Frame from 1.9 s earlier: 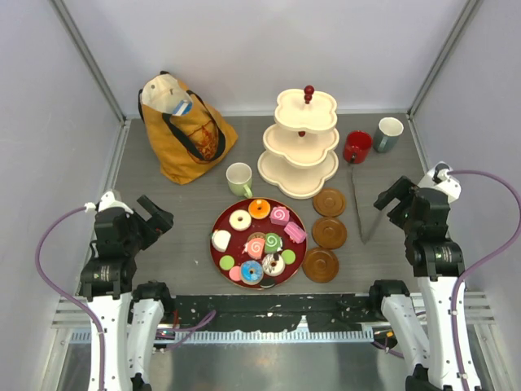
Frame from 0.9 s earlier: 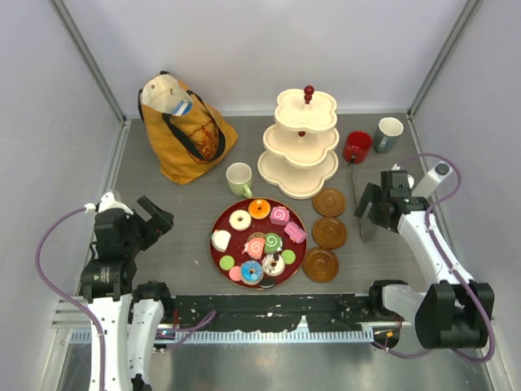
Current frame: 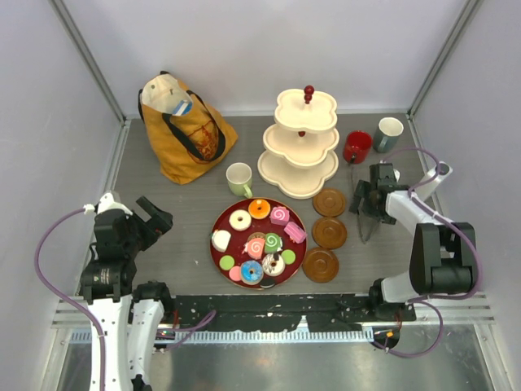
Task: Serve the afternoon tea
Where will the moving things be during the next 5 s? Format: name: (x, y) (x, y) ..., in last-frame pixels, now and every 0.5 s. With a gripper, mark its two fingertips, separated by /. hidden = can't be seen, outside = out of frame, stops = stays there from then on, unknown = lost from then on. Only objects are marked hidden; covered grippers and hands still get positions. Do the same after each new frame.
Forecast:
metal tongs: (370, 201) (370, 200) (366, 196) (379, 192) (372, 194) (320, 203) (299, 229) (300, 249) (297, 251) (297, 248) (297, 236)
robot's left gripper: (146, 233)/(169, 215) (146, 234)/(170, 215) (147, 234)/(170, 215) (145, 235)/(169, 215) (145, 235)/(168, 216) (146, 235)/(169, 215) (156, 240)/(178, 220) (163, 242)/(184, 223) stops
robot's right gripper: (356, 213)/(382, 221) (355, 209)/(381, 217) (358, 205)/(374, 210) (368, 207)/(378, 211) (373, 194)/(385, 200) (321, 190)/(333, 187) (303, 240)/(314, 233) (308, 265)/(321, 258) (301, 261)/(316, 253) (302, 260)/(315, 253) (303, 245)/(314, 239)

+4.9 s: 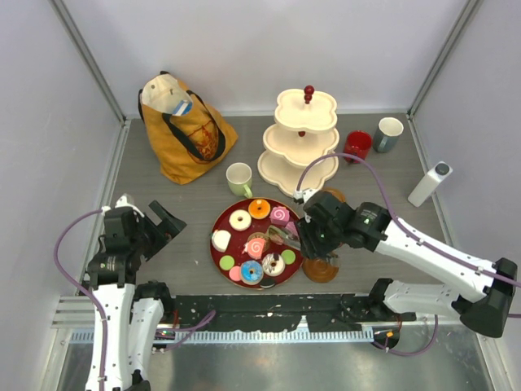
metal tongs: (298, 244) (294, 219) (289, 194) (287, 178) (289, 187) (291, 196) (286, 216) (278, 243) (276, 252) (272, 254) (268, 251)
green swirl roll cake: (275, 235) hidden hidden hidden hidden (274, 165) stops
robot's right gripper: (303, 254)/(314, 248) (303, 217)/(314, 210) (285, 188)/(296, 183) (282, 182)/(292, 176) (278, 186)/(296, 174) (282, 190)/(302, 180) (290, 218)/(308, 209) (281, 250)/(295, 236) (281, 260)/(294, 243) (276, 265)/(287, 248) (271, 262)/(278, 250)

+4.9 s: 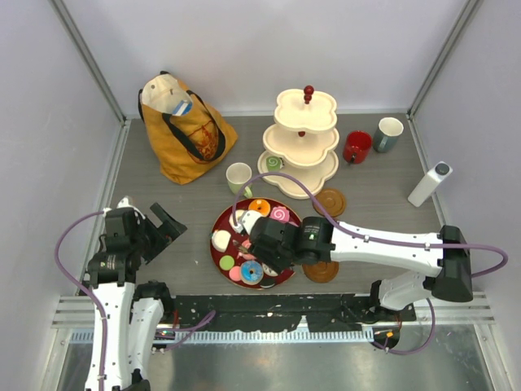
metal tongs: (268, 252) (268, 250) (269, 248) (265, 250) (265, 250) (273, 248) (296, 259) (300, 265) (300, 265) (300, 269) (304, 272)
salmon swirl roll cake: (248, 248) (246, 245) (243, 244) (240, 244) (242, 240) (247, 235) stops
robot's right gripper: (271, 263)/(278, 250) (271, 258)/(278, 247) (273, 251)/(278, 244) (266, 257)/(275, 242) (267, 258)/(274, 244) (276, 243)/(282, 233) (291, 217)/(304, 205) (298, 265)/(319, 248) (302, 278)/(324, 262) (304, 281)/(322, 269) (310, 265)/(313, 263)

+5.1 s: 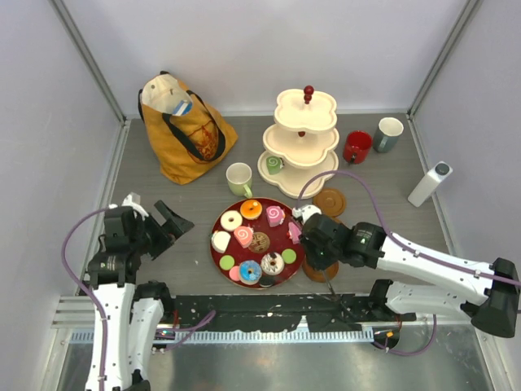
metal tongs: (306, 273) (281, 216) (278, 217) (276, 218) (266, 221) (266, 214) (266, 213) (267, 208) (274, 209) (278, 230) (269, 249)
robot's left gripper: (172, 241)/(192, 223) (221, 217)/(235, 210) (254, 201)/(272, 199) (256, 195)/(263, 193) (248, 204)/(255, 201) (244, 201)/(250, 197) (244, 200)/(250, 196) (243, 199)/(249, 195) (230, 206)/(254, 189) (186, 223)/(214, 208) (168, 238)/(198, 224)
robot's right gripper: (308, 263)/(311, 261) (288, 228)/(291, 227) (279, 227)/(281, 227) (276, 227)/(278, 227) (269, 211)/(293, 205) (263, 233)/(286, 218) (256, 239)/(280, 227) (254, 229)/(270, 222) (268, 222)/(281, 218) (281, 244)/(294, 236) (273, 265)/(289, 252)

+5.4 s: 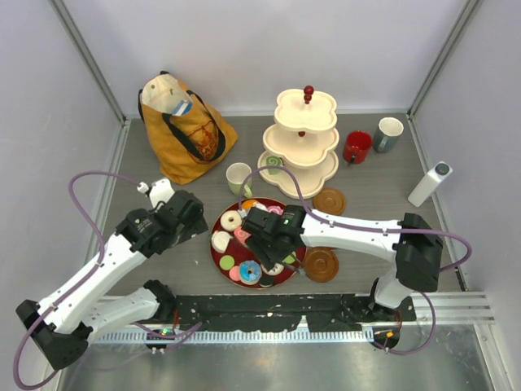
metal tongs: (265, 248) (265, 246) (284, 228) (312, 200) (306, 194) (304, 193) (298, 219) (293, 236) (291, 237) (291, 235) (304, 223)
salmon swirl roll cake: (243, 236) (244, 232) (265, 208) (297, 177) (293, 174) stops
pink swirl roll cake: (275, 216) (275, 216) (275, 216) (275, 216) (275, 216) (275, 216) (275, 216) (275, 216) hidden hidden (290, 197)
robot's left gripper: (169, 237)/(199, 223) (165, 235)/(194, 221) (159, 238)/(188, 223) (157, 243)/(184, 227) (156, 241)/(183, 224) (153, 235)/(184, 223) (151, 238)/(182, 226) stops
robot's right gripper: (269, 265)/(285, 252) (270, 261)/(281, 253) (282, 242)/(294, 235) (310, 212)/(323, 210) (302, 206)/(316, 203) (300, 207)/(318, 203) (301, 229)/(319, 223) (290, 252)/(308, 246) (288, 253)/(306, 247) (288, 250)/(302, 246) (295, 234)/(309, 231)

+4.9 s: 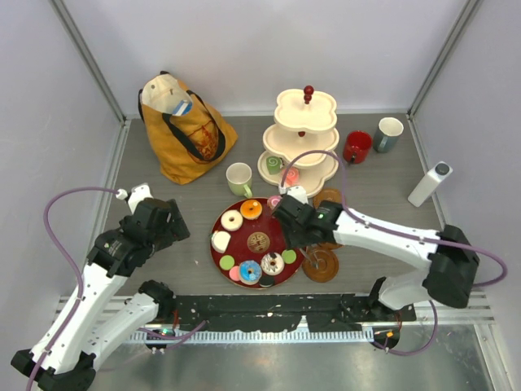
metal tongs: (292, 230) (331, 207) (328, 200) (320, 192) (319, 191) (315, 202) (294, 228) (258, 252) (244, 256) (247, 252) (250, 249)
pink swirl roll cake: (276, 204) (323, 179) hidden hidden hidden (307, 171) stops
white roll cake: (221, 240) (221, 240) (221, 240) (221, 240) (221, 240) (221, 240) (221, 240) (220, 240) (220, 238) (222, 234) (225, 229)
robot's right gripper: (290, 243)/(304, 239) (324, 221)/(338, 221) (321, 214)/(334, 214) (312, 203)/(324, 202) (311, 202)/(327, 201) (314, 207)/(331, 206) (291, 242)/(307, 234) (257, 277)/(270, 264) (250, 276)/(263, 263) (250, 273)/(264, 262) (249, 271)/(259, 263)

